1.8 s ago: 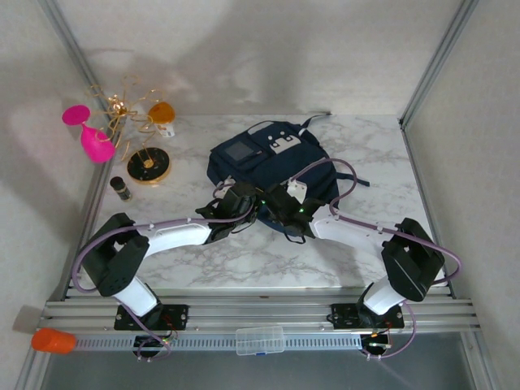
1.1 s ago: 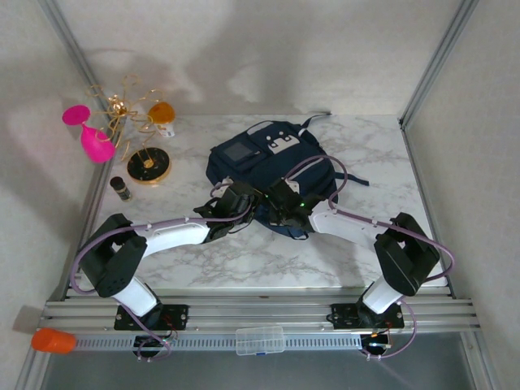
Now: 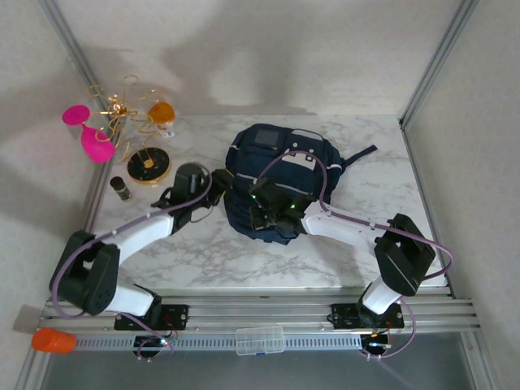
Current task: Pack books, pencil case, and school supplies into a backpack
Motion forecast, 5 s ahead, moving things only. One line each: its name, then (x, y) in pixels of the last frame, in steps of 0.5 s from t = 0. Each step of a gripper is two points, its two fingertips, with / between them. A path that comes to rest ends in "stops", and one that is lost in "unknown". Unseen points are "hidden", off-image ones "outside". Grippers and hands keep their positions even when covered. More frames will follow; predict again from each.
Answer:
navy blue backpack: (280, 180) (280, 180) (270, 178) (264, 178) (262, 178) (259, 179) (252, 181) (250, 181) (248, 181) (255, 181) (265, 181)
left gripper: (233, 176)/(230, 183) (247, 197)/(243, 202) (232, 189)/(229, 194) (238, 192)/(235, 197) (253, 203)/(250, 209) (243, 204)/(240, 210) (224, 200)/(221, 206) (218, 195)/(215, 201) (217, 190)/(214, 197) (227, 175)/(224, 182) (244, 167)/(242, 173)
right gripper: (253, 228)/(251, 222) (254, 228)/(252, 222) (270, 226)/(268, 220) (274, 227)/(271, 220) (270, 228)/(268, 221) (275, 221)/(273, 214) (277, 205)/(275, 199) (267, 192)/(265, 185) (260, 185)/(258, 178) (265, 185)/(263, 180) (274, 184)/(271, 179)

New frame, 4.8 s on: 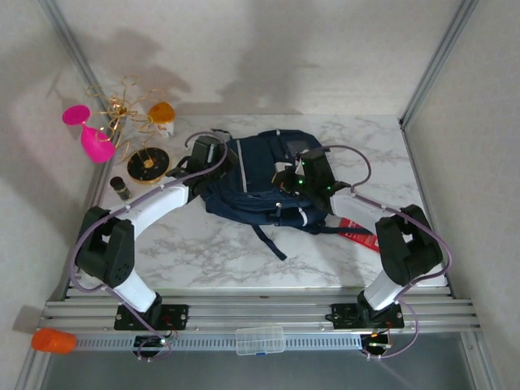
navy blue backpack: (265, 180) (265, 182) (265, 184) (266, 183) (267, 182) (261, 183) (243, 187) (225, 192) (222, 193) stops
left gripper: (236, 157)/(234, 163) (256, 183)/(254, 189) (267, 194)/(265, 201) (265, 186)/(263, 193) (259, 183)/(258, 191) (258, 187)/(256, 195) (262, 199)/(260, 206) (266, 211)/(263, 218) (264, 214)/(261, 220) (259, 214)/(256, 221) (243, 218)/(242, 224)
right gripper: (275, 184)/(272, 180) (272, 183)/(269, 179) (270, 183)/(266, 178) (270, 181)/(266, 176) (270, 179)/(266, 174) (270, 177)/(266, 171) (271, 174)/(264, 165) (271, 171)/(263, 160) (252, 188)/(250, 180) (254, 184)/(253, 179) (265, 173)/(266, 168)

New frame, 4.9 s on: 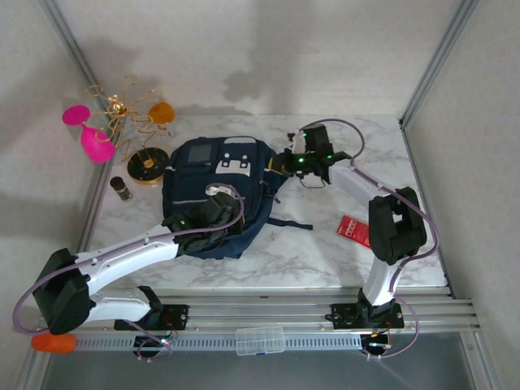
navy blue backpack: (219, 195) (218, 195) (216, 195) (241, 188) (247, 183) (247, 183) (247, 183) (248, 182) stops
flat red packet with barcode: (363, 235) (363, 235) (363, 235) (363, 235) (363, 235) (363, 235) (353, 233) (343, 229) (341, 229) (337, 227) (343, 216)
left gripper: (244, 218)/(242, 224) (242, 218)/(240, 224) (239, 218)/(238, 224) (227, 214)/(227, 221) (240, 218)/(240, 225) (271, 227)/(271, 233) (313, 232)/(313, 239) (327, 226)/(327, 233) (332, 221)/(330, 228) (330, 219)/(329, 225) (325, 219)/(324, 226)
right gripper: (267, 171)/(269, 165) (254, 184)/(255, 178) (241, 197)/(242, 191) (277, 178)/(278, 173) (293, 173)/(286, 163) (365, 203)/(349, 187) (373, 233)/(357, 210) (366, 232)/(349, 207) (360, 238)/(339, 210) (343, 229)/(335, 218) (349, 220)/(345, 214)

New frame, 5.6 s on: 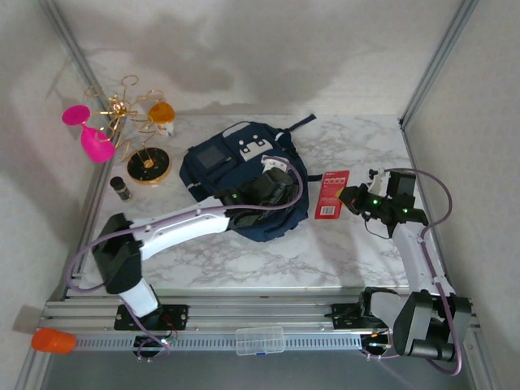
navy blue backpack: (247, 180) (247, 180) (251, 182) (258, 187) (260, 189) (258, 188) stops
flat red packet with barcode: (331, 195) (328, 192) (319, 192) (297, 190) (281, 186) (279, 188) hidden hidden hidden hidden hidden
left gripper: (298, 189)/(296, 200) (290, 190)/(286, 201) (280, 179)/(276, 188) (284, 179)/(281, 186) (288, 180)/(285, 186) (284, 177)/(281, 183) (284, 180)/(280, 187) (264, 194)/(250, 212) (257, 199)/(245, 215) (254, 201)/(247, 211) (251, 200)/(247, 207)
right gripper: (340, 199)/(336, 194) (336, 195)/(333, 190) (326, 196)/(324, 191) (305, 198)/(302, 191) (290, 194)/(288, 188) (289, 195)/(287, 188) (292, 202)/(287, 186) (283, 221)/(281, 209) (278, 227)/(276, 218) (273, 229)/(271, 222) (282, 226)/(279, 219)

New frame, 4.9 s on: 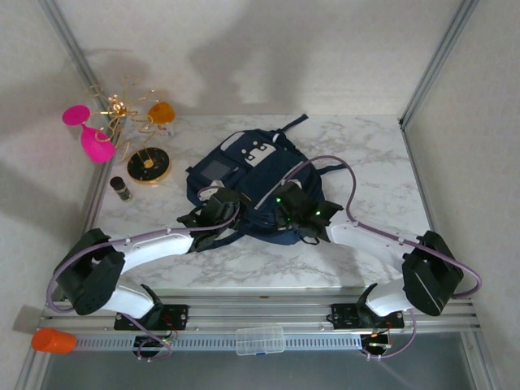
navy blue backpack: (257, 186) (260, 186) (279, 190) (281, 189) (280, 188) (269, 183) (265, 179) (263, 180) stops
left gripper: (251, 202)/(247, 208) (247, 192)/(244, 198) (241, 172)/(238, 179) (247, 188)/(244, 194) (248, 198)/(245, 204) (235, 189)/(232, 195) (236, 188)/(233, 194) (247, 195)/(243, 203) (247, 202)/(245, 208) (196, 209)/(213, 198) (146, 215)/(182, 188)
right gripper: (279, 228)/(276, 222) (285, 221)/(282, 214) (261, 233)/(259, 226) (262, 231)/(260, 224) (269, 228)/(267, 221) (293, 218)/(291, 211) (292, 213)/(288, 205) (281, 223)/(275, 210) (278, 228)/(275, 213) (305, 209)/(323, 205) (331, 190)/(371, 197)

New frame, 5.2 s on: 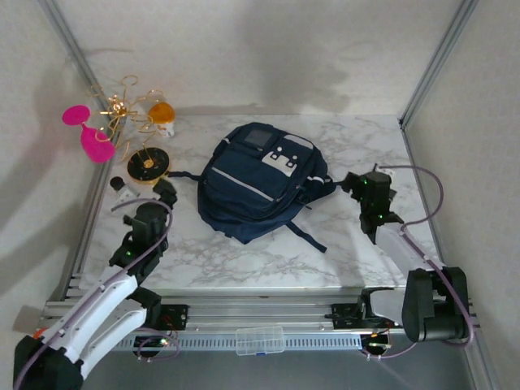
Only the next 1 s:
left gripper: (126, 218)/(169, 184) (128, 209)/(169, 184) (130, 200)/(169, 184)

